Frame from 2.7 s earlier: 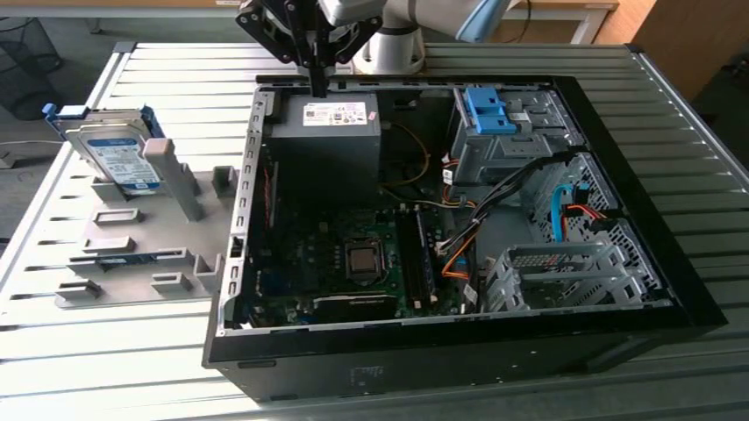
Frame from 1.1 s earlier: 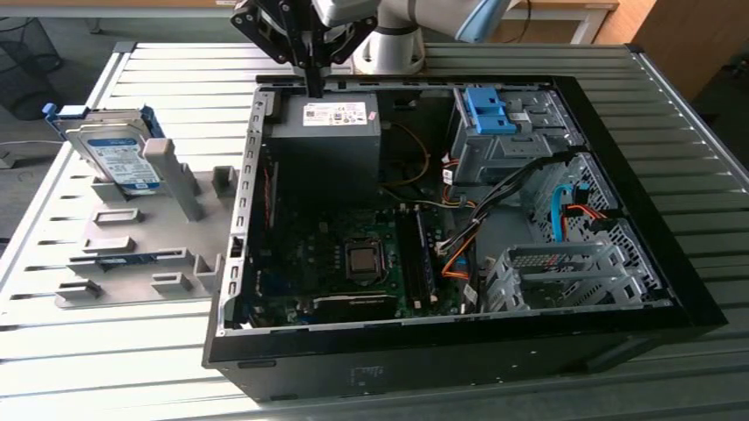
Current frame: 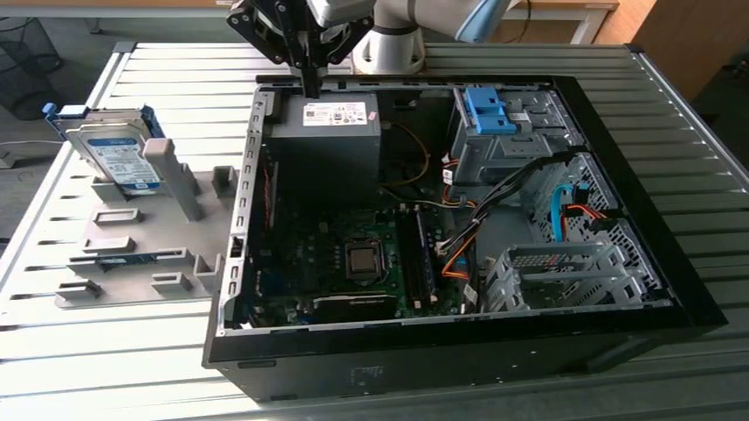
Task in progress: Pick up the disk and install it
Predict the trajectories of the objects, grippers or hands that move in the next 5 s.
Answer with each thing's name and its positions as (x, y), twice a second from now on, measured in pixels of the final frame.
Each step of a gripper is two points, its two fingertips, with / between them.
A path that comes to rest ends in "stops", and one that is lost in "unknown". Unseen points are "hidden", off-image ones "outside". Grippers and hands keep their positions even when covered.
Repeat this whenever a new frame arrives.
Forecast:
gripper: (319, 94)/(318, 94) (318, 94)/(317, 94) (316, 95)/(315, 95) (315, 95)/(314, 95) (314, 95)/(313, 95) (313, 95)/(313, 95) (288, 99)/(288, 99) (287, 99)/(287, 99) (286, 99)/(285, 99) stops

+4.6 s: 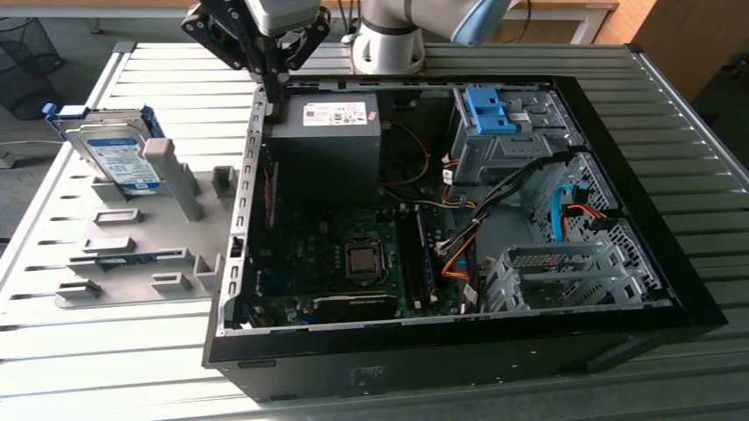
gripper: (283, 99)/(282, 99) (280, 100)/(279, 100) (272, 100)/(272, 100) (265, 100)/(264, 100) (258, 99)/(257, 99) (248, 96)/(248, 96) (235, 95)/(235, 95) (217, 97)/(216, 97) (197, 98)/(196, 98) stops

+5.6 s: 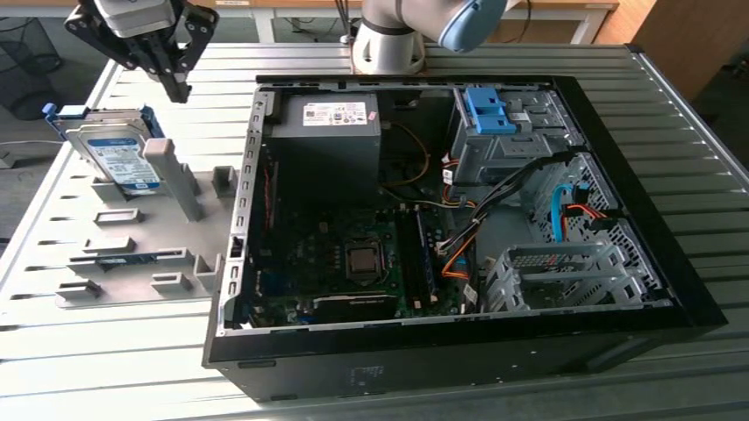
gripper: (189, 99)/(188, 99) (183, 99)/(182, 99) (178, 100)/(177, 100) (174, 101)/(174, 101) (169, 101)/(169, 101) (159, 102)/(159, 102) (140, 102)/(140, 102) (129, 100)/(128, 100) (118, 98)/(118, 98) (105, 99)/(104, 99) (89, 102)/(88, 102)

